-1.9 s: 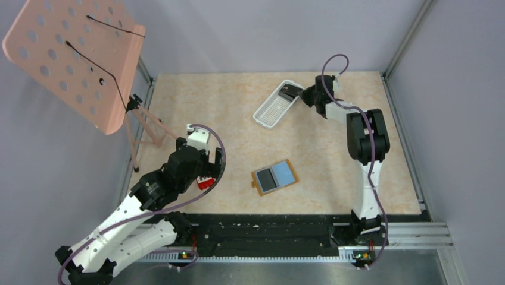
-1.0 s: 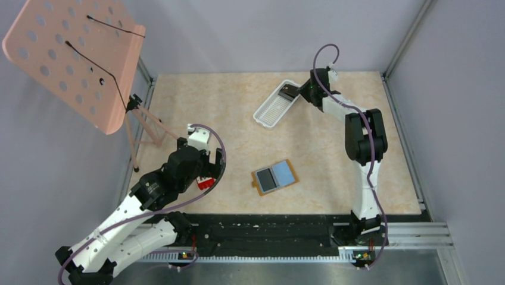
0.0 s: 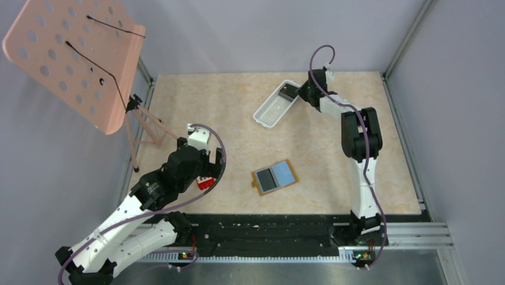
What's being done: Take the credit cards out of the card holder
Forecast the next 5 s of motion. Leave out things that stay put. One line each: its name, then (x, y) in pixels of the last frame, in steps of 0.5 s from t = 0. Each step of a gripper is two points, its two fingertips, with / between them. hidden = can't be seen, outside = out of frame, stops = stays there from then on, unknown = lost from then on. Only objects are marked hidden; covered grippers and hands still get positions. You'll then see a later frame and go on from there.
robot's left gripper: (198, 154)/(222, 161) (197, 154)/(221, 160) (213, 159)/(233, 163) (242, 182)/(254, 182) (248, 185)/(261, 185) (252, 183)/(261, 183) (255, 184)/(257, 184) (255, 185)/(257, 185) (254, 185)/(255, 185) (252, 187)/(254, 187) (250, 176)/(256, 176)
robot's right gripper: (296, 90)/(298, 92) (296, 91)/(297, 92) (294, 114)/(297, 115) (282, 170)/(284, 170) (278, 176)/(281, 177) (275, 180)/(278, 180) stops

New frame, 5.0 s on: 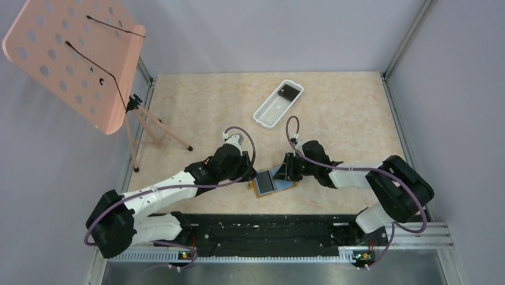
black credit card: (264, 182) (265, 182) (265, 182) (265, 182) (266, 182) (267, 181) (269, 181) (270, 182) (274, 180) stops
robot's left gripper: (251, 175)/(257, 175) (259, 178)/(260, 178) stops
robot's right gripper: (273, 178)/(275, 178) (273, 178)/(275, 178) (271, 177)/(273, 178) (271, 179)/(273, 180) (271, 179)/(271, 179) (273, 179)/(273, 179) (275, 179)/(275, 179) (276, 179)/(276, 179) (279, 179)/(279, 179) (284, 175)/(284, 175) (281, 177)/(282, 178)

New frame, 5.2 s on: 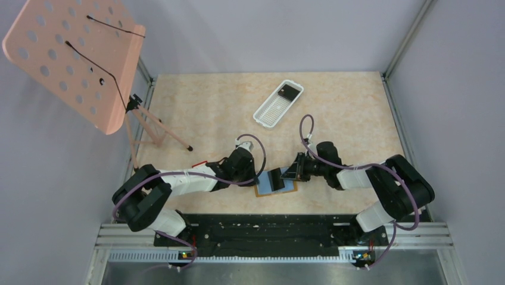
black credit card: (275, 179) (275, 179) (281, 171) (286, 164) (287, 161) (285, 162) (279, 165) (274, 169) (276, 173) (278, 176) (279, 176)
robot's left gripper: (258, 182)/(258, 182) (258, 182)/(258, 182) (257, 182)/(259, 182) (271, 171)/(278, 177) (281, 169)/(288, 178) (282, 170)/(282, 170) (273, 167)/(273, 167) (268, 177)/(268, 177) (268, 181)/(268, 181) stops
robot's right gripper: (281, 177)/(281, 177) (280, 177)/(280, 177) (289, 167)/(289, 167) (292, 161)/(292, 161) (292, 161)/(292, 161) (292, 159)/(292, 159) (291, 158)/(295, 159) (290, 167)/(292, 162) (289, 174)/(289, 170) stops

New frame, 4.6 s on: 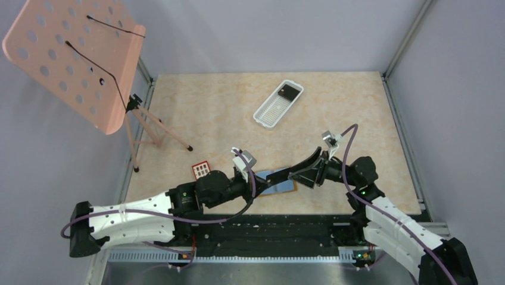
black credit card: (279, 176) (279, 176) (279, 173) (285, 145) (289, 107) (287, 94) hidden hidden hidden hidden hidden
robot's left gripper: (270, 184)/(270, 184) (270, 184)/(270, 184) (257, 173)/(271, 183) (222, 154)/(246, 165) (202, 153)/(227, 160) (200, 157)/(224, 164) (197, 156)/(221, 162) stops
robot's right gripper: (289, 175)/(289, 169) (288, 175)/(288, 170) (288, 172)/(288, 172) (294, 148)/(294, 148) (293, 111)/(293, 111) (286, 95)/(286, 95) (285, 99)/(285, 99) (288, 97)/(288, 97) stops

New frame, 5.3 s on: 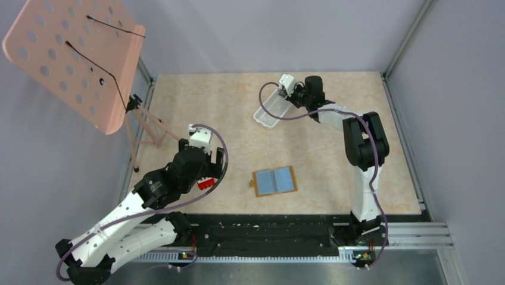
black credit card: hidden (299, 77) (297, 79) (294, 85) (292, 89) stops
robot's right gripper: (288, 95)/(288, 95) (295, 86)/(295, 86) (300, 81)/(300, 81) (298, 86)/(298, 86) (297, 89)/(297, 89) (298, 90)/(298, 92) (298, 90)/(299, 92) (300, 92)/(300, 93) stops

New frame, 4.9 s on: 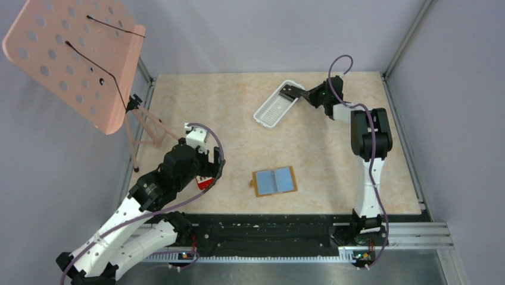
robot's left gripper: (202, 155)/(224, 161) (203, 154)/(224, 160) (203, 154)/(225, 160) (204, 154)/(225, 160) (203, 154)/(225, 160) (204, 154)/(225, 160) (203, 154)/(224, 160) (203, 154)/(224, 160) (203, 154)/(224, 160) (205, 155)/(225, 161) (225, 178)/(241, 180)
robot's right gripper: (302, 94)/(302, 94) (301, 91)/(301, 91) (298, 90)/(298, 90) (298, 89)/(298, 89) (298, 90)/(299, 91) (299, 89)/(300, 91) (299, 87)/(301, 91) (300, 87)/(302, 90) (301, 88)/(303, 91) (292, 101)/(294, 103) (271, 168)/(276, 168)

